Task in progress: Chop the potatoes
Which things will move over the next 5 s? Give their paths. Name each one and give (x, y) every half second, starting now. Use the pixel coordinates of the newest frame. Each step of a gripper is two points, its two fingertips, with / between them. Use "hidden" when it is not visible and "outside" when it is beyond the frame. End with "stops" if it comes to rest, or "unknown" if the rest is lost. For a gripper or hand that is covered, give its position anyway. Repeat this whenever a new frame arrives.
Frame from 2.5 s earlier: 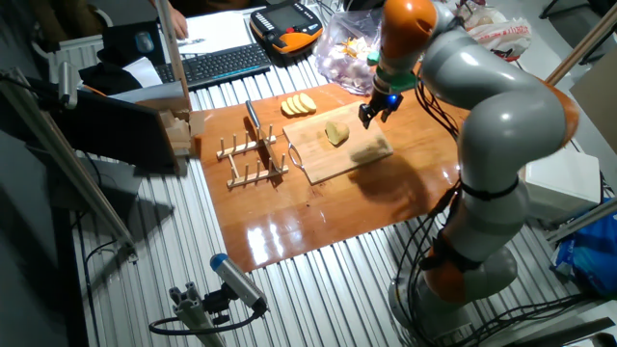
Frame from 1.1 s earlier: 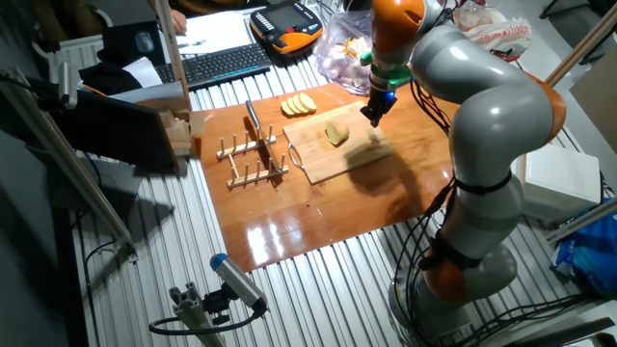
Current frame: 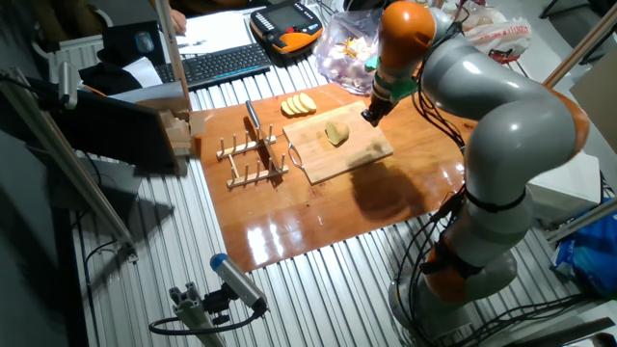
gripper: (370, 125)/(370, 125) (369, 124)/(369, 124) (352, 112)/(352, 112) (337, 125)/(337, 125) (322, 134)/(322, 134) (306, 138)/(306, 138) (300, 140)/(300, 140) (299, 140)/(299, 140) (281, 138)/(281, 138) (275, 136)/(275, 136) (274, 136)/(274, 136)

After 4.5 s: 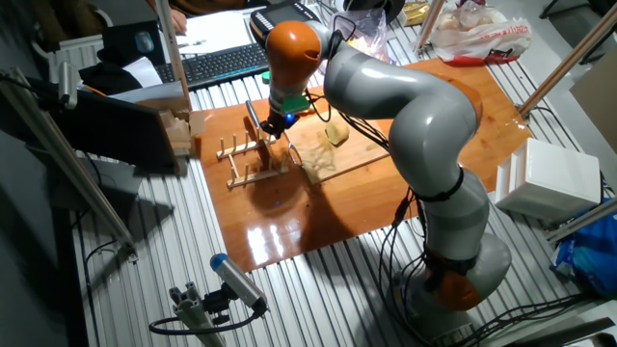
gripper: (275, 136)/(275, 136) (274, 136)/(274, 136) (275, 136)/(275, 136) (277, 136)/(277, 136) (276, 136)/(276, 136) (271, 135)/(271, 135) (259, 130)/(260, 129) (257, 132)/(264, 129) (256, 135)/(264, 131) (257, 139)/(265, 135) (260, 143)/(268, 139)

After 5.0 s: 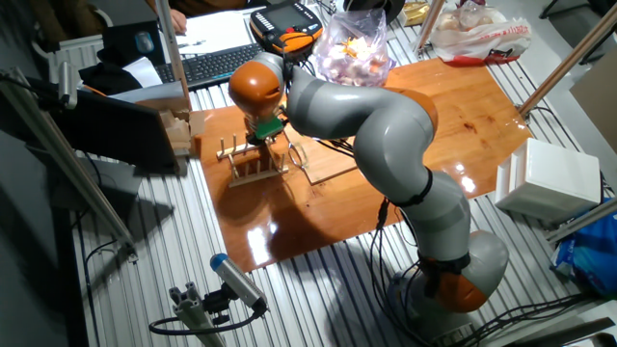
cleaver with metal handle: (264, 140) (264, 142) (264, 142) (267, 138) (270, 136) (276, 134) (282, 132) (290, 134) (287, 136) (284, 136) (281, 135)
gripper: (261, 143)/(269, 139) (264, 142)/(267, 140) (264, 141)/(267, 140) (266, 136)/(266, 136) (267, 133)/(268, 133) (275, 131)/(275, 131) (279, 130)/(280, 130) (286, 129)/(287, 129) (283, 128)/(283, 128) (276, 130)/(277, 130) (276, 130)/(277, 130)

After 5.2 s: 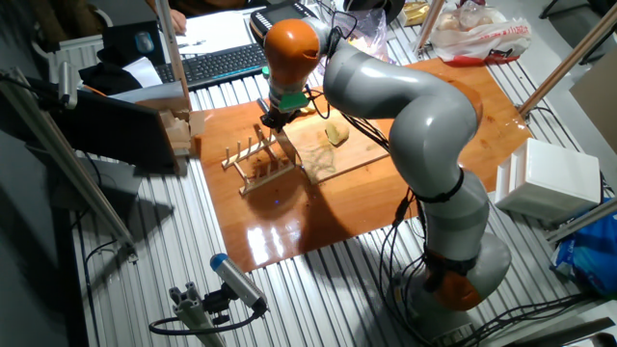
cleaver with metal handle: (281, 135) (290, 133) (300, 131) (298, 129) (301, 126) (301, 126) (301, 127) (302, 126) (319, 113) (328, 111) (328, 112)
gripper: (276, 130)/(277, 129) (283, 126)/(284, 126) (296, 125)/(297, 125) (293, 124)/(293, 124) (295, 121)/(296, 121) (295, 122)/(296, 121) (295, 122)/(296, 121) (296, 122)/(296, 121) (310, 108)/(310, 108) (324, 105)/(324, 105) (317, 110)/(317, 110)

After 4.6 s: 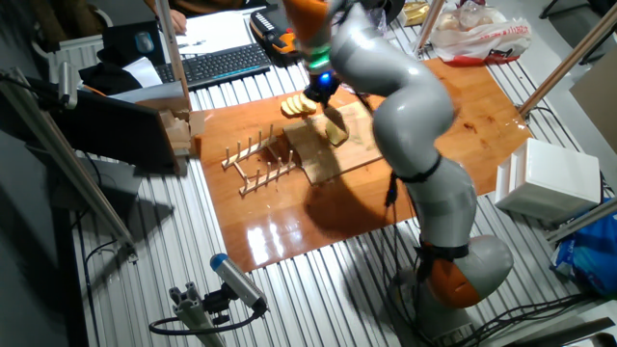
cleaver with metal handle: (330, 111) (328, 112) (326, 113) (324, 115) (326, 116) (333, 122) stops
gripper: (321, 107)/(322, 107) (317, 110)/(317, 110) (317, 110)/(317, 109) (317, 110)/(317, 109) (317, 109)/(317, 109) (328, 118)/(329, 118) stops

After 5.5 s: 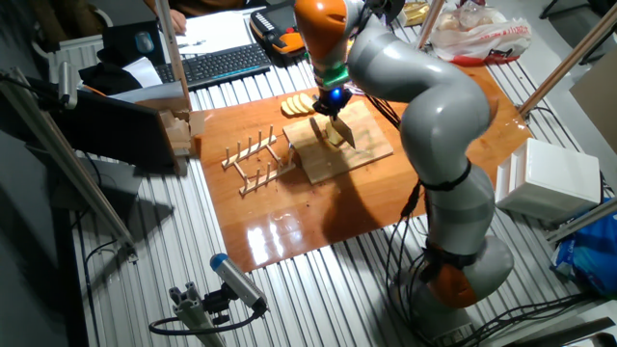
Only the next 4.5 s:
gripper: (332, 119)/(332, 118) (341, 110)/(341, 110) (344, 113)/(344, 112) (342, 115)/(343, 115) (340, 115)/(341, 115) stops

